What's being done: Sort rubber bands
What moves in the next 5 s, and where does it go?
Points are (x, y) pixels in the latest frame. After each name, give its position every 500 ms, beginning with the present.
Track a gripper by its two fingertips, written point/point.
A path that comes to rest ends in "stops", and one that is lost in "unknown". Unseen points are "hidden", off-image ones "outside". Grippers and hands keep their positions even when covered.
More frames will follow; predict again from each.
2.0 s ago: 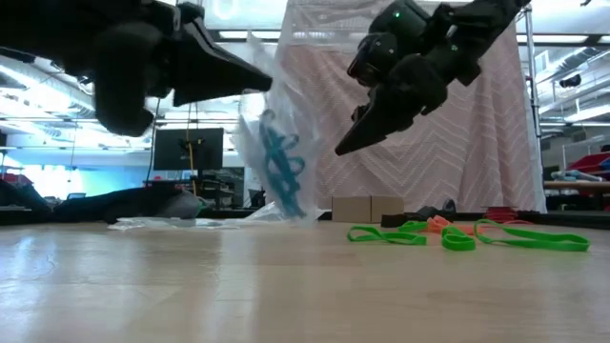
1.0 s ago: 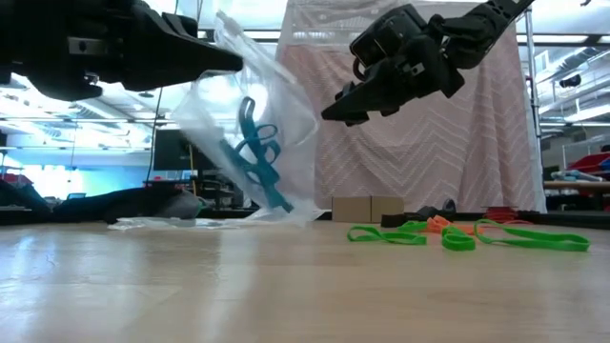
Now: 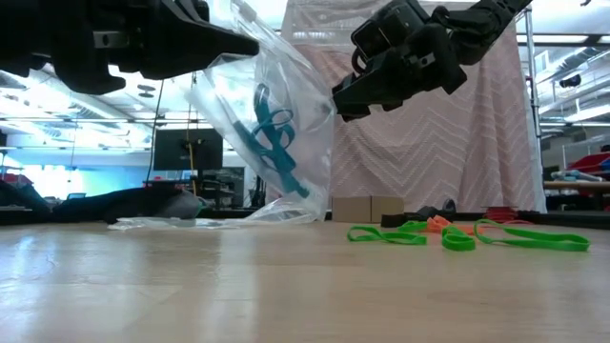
clear zip bag with blue rubber bands: (271, 110) (272, 104) (272, 102) (272, 116) (271, 133) (258, 150) (251, 159) (257, 165) (257, 169) (254, 171) (253, 171)
robot's left gripper: (254, 46)/(254, 46) (259, 29)/(259, 29) (262, 25)/(262, 25) (266, 54)/(266, 55) (261, 81)/(262, 85) (248, 115)/(250, 123) (226, 100)/(232, 110) (225, 91)/(232, 98) (219, 84)/(222, 87) (192, 86)/(195, 86) (189, 107)/(189, 103)
robot's right gripper: (339, 97)/(324, 105) (335, 98)/(327, 102) (325, 110)/(325, 110) (311, 119)/(311, 119) (312, 121)/(312, 121) (314, 126)/(314, 126) (321, 138)/(321, 138) stops

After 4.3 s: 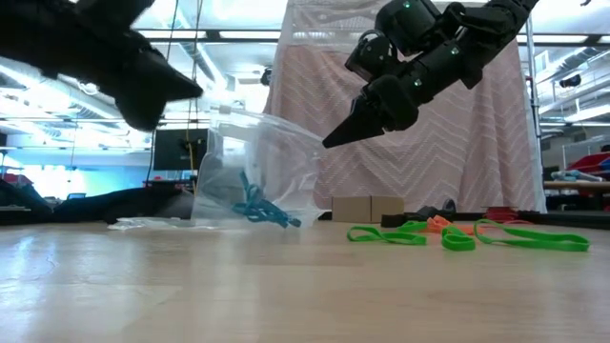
robot's left gripper: (197, 88)/(201, 92) (180, 101)/(181, 98) (195, 107)/(197, 97) (204, 119)/(207, 101) (208, 116)/(210, 103) (209, 112)/(210, 105) (210, 109)/(210, 108) (208, 113)/(208, 113) (208, 117)/(208, 117) (218, 100)/(218, 100) (218, 101)/(218, 101)
robot's right gripper: (324, 144)/(324, 144) (323, 143)/(323, 143) (321, 140)/(321, 140) (321, 139)/(321, 139) (321, 139)/(321, 139) (321, 138)/(321, 138) (320, 136)/(320, 136) (323, 140)/(322, 140) (297, 92)/(298, 94) (241, 90)/(244, 91) (233, 93)/(233, 96)

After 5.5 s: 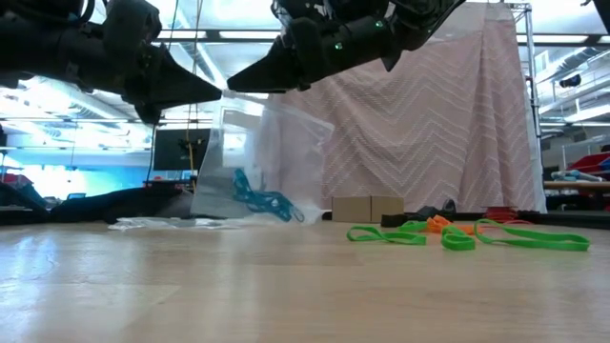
clear zip bag with blue rubber bands: (260, 159) (274, 151) (274, 152) (274, 153) (274, 156) (274, 161) (274, 166) (279, 169) (289, 175) (282, 172) (272, 167)
robot's left gripper: (220, 94)/(220, 93) (228, 78)/(228, 78) (232, 84)/(232, 84) (233, 79)/(233, 79) (231, 87)/(231, 87) (231, 91)/(231, 91) (232, 94)/(232, 94) (231, 97)/(231, 97) (230, 100)/(230, 100) (226, 111)/(227, 110) (229, 101)/(231, 96)
robot's right gripper: (229, 83)/(230, 86) (229, 82)/(230, 85) (230, 85)/(231, 87) (233, 94)/(233, 94) (234, 95)/(234, 96) (236, 98)/(236, 98) (236, 98)/(236, 99) (239, 105)/(239, 105) (252, 127)/(252, 127) (241, 109)/(241, 109) (236, 101)/(236, 101)

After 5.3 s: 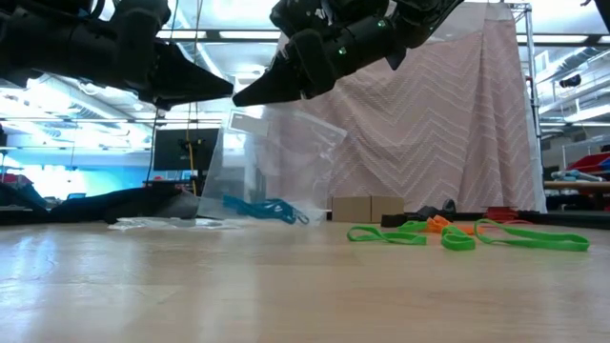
clear zip bag with blue rubber bands: (270, 165) (269, 164) (270, 162) (272, 161) (269, 156) (265, 152) (258, 153) (237, 170) (251, 174) (240, 167) (236, 166)
robot's left gripper: (231, 92)/(232, 89) (232, 88)/(232, 88) (224, 109)/(224, 109) (221, 104)/(221, 104) (223, 92)/(226, 91) (224, 91)/(225, 90) (225, 90)/(225, 90) (222, 94)/(222, 94) (224, 97)/(225, 98) (221, 98)/(224, 102) (230, 91)/(233, 91)
robot's right gripper: (236, 101)/(236, 101) (234, 98)/(234, 98) (239, 106)/(239, 106) (236, 100)/(236, 100) (230, 87)/(230, 87) (229, 84)/(229, 84) (229, 83)/(229, 83) (247, 119)/(247, 119) (246, 117)/(246, 117) (237, 103)/(237, 103) (231, 91)/(231, 91)

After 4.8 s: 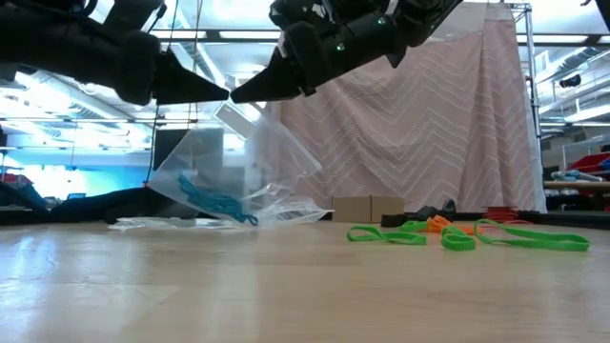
clear zip bag with blue rubber bands: (236, 166) (234, 166) (232, 166) (224, 165) (219, 164) (214, 161) (209, 159) (204, 157) (214, 133) (216, 125) (197, 123)
robot's left gripper: (225, 94)/(228, 95) (232, 96)/(232, 96) (231, 97)/(231, 97) (230, 94)/(230, 94) (229, 97)/(229, 97) (232, 94)/(232, 94) (232, 95)/(232, 95) (236, 85)/(236, 85) (244, 59)/(244, 59) (244, 57)/(244, 57) (213, 39)/(213, 39)
robot's right gripper: (234, 97)/(234, 97) (233, 96)/(233, 96) (238, 104)/(238, 104) (250, 123)/(250, 123) (243, 113)/(246, 114) (236, 99)/(239, 100) (236, 98)/(236, 98) (248, 116)/(248, 116) (271, 149)/(271, 149) (286, 166)/(286, 165) (297, 161)/(295, 165)

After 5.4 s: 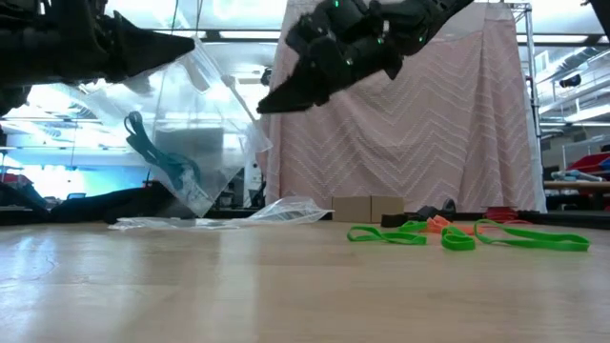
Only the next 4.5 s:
clear zip bag with blue rubber bands: (178, 122) (180, 120) (189, 115) (191, 111) (192, 114) (191, 111) (187, 101) stops
robot's left gripper: (192, 43)/(192, 43) (196, 38)/(196, 38) (204, 33)/(204, 33) (206, 28)/(206, 28) (206, 28)/(206, 28) (208, 26)/(208, 26) (207, 17)/(207, 17) (205, 10)/(205, 10) (208, 21)/(208, 21) (207, 19)/(207, 19)
robot's right gripper: (258, 105)/(256, 108) (239, 75)/(237, 78) (234, 65)/(233, 69) (234, 68)/(234, 70) (236, 74)/(236, 74) (247, 93)/(247, 93) (266, 121)/(266, 121) (283, 142)/(283, 142) (272, 128)/(270, 128) (252, 101)/(251, 103)

